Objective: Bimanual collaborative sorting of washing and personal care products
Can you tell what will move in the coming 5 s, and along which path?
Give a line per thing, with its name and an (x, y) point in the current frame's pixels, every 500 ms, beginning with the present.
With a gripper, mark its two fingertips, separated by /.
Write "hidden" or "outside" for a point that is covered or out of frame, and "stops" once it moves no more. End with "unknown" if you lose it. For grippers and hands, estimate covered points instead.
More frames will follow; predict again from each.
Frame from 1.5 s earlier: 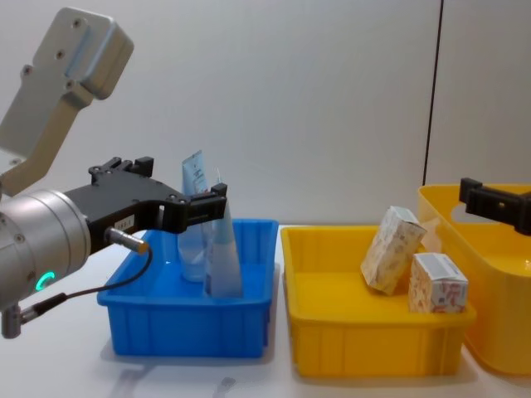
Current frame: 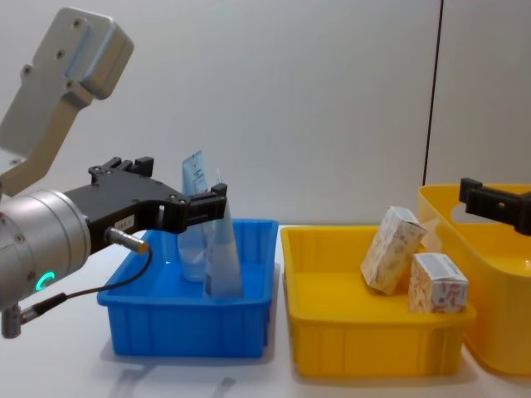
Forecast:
blue and white tube with red logo: (222, 242) (222, 242) (222, 242) (222, 242) (222, 242) (222, 242) (222, 242) (219, 239) (216, 237) (213, 234) (220, 195)
left gripper: (147, 167)/(222, 200) (149, 180)/(221, 211) (151, 193)/(220, 222) (153, 206)/(219, 233) (166, 215)/(230, 235) (179, 223)/(242, 237) (192, 231)/(253, 239) (197, 233)/(245, 239) (202, 234)/(238, 238) (207, 235)/(230, 238) (217, 186)/(238, 188)

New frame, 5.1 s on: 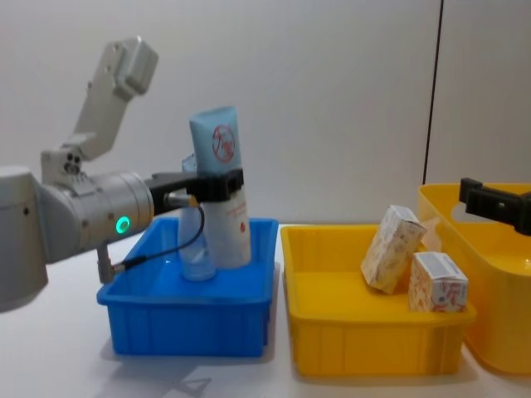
blue and white tube with red logo: (222, 187) (256, 174) (291, 160) (326, 147) (329, 147) (332, 147) stops
left gripper: (219, 176)/(240, 177) (259, 162)/(277, 164) (299, 148)/(314, 150) (339, 134)/(352, 136) (342, 134)/(356, 136) (346, 134)/(359, 136) (346, 134)/(360, 136) (346, 134)/(360, 136) (346, 134)/(360, 136) (346, 134)/(360, 136) (343, 134)/(368, 133)
right gripper: (465, 191)/(529, 184) (458, 188)/(528, 180) (452, 186)/(524, 176) (446, 183)/(521, 172) (406, 200)/(476, 182) (367, 217)/(431, 192) (345, 219)/(406, 194) (323, 221)/(381, 195) (306, 222)/(359, 197) (309, 219)/(345, 201) (309, 220)/(345, 201)

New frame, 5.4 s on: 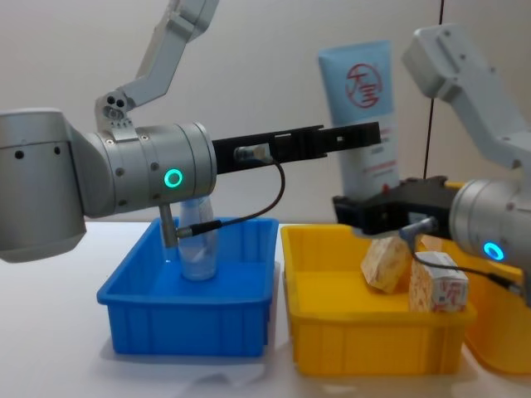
blue and white tube with red logo: (364, 138) (447, 108) (528, 93) hidden hidden hidden (498, 246) (508, 263) (513, 270) stops
left gripper: (328, 138)/(377, 133) (328, 138)/(379, 133) (328, 138)/(379, 133) (328, 138)/(379, 133) (328, 138)/(379, 133) (328, 138)/(379, 133) (328, 138)/(379, 133) (328, 138)/(379, 133) (328, 138)/(379, 133) (311, 146)/(366, 144) (264, 165)/(327, 172)
right gripper: (337, 208)/(373, 192) (413, 179)/(451, 167) (499, 161)/(529, 153) outside outside outside outside (529, 208)/(529, 206) (510, 190)/(529, 187) (494, 179)/(529, 175) (480, 184)/(529, 179)

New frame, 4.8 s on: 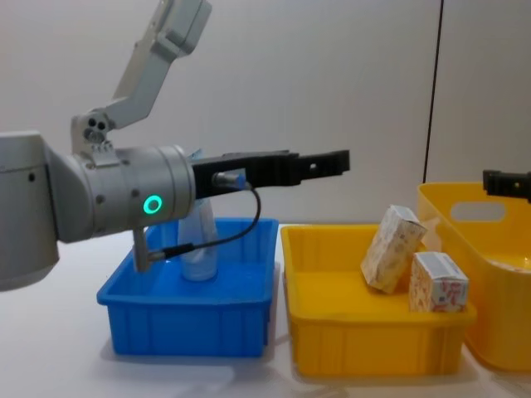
left gripper: (285, 158)/(347, 161) (232, 174)/(297, 189) (180, 173)/(251, 199) (163, 171)/(235, 200) (154, 168)/(228, 200) (147, 167)/(222, 200) stops
right gripper: (486, 182)/(529, 177) (470, 188)/(529, 182) (464, 190)/(529, 184) (468, 210)/(529, 201) (474, 234)/(529, 223) (479, 264)/(529, 250) (467, 305)/(529, 284) (448, 321)/(521, 298) (433, 320)/(507, 300) (419, 315)/(494, 299) (406, 310)/(482, 298)

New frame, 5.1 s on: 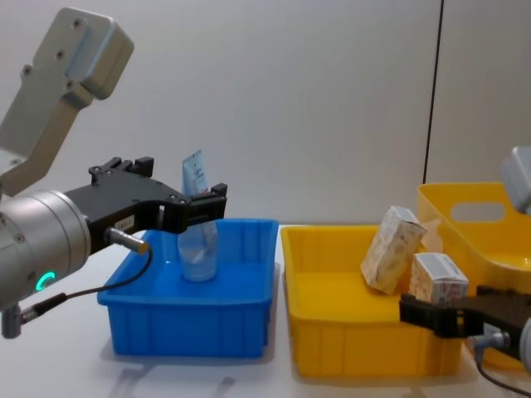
orange patterned tissue pack: (436, 293) (436, 293) (434, 293) (424, 292) (417, 291) (418, 263) (421, 195) (476, 117) (521, 130) hidden hidden
shallow yellow tray: (376, 300) (376, 300) (374, 300) (366, 298) (361, 298) stops
right gripper: (404, 308)/(481, 297) (397, 304)/(474, 294) (393, 301)/(467, 293) (398, 298)/(456, 294) (401, 296)/(449, 294) (405, 264)/(451, 263) (412, 187)/(458, 188) (470, 109)/(515, 112) outside outside outside

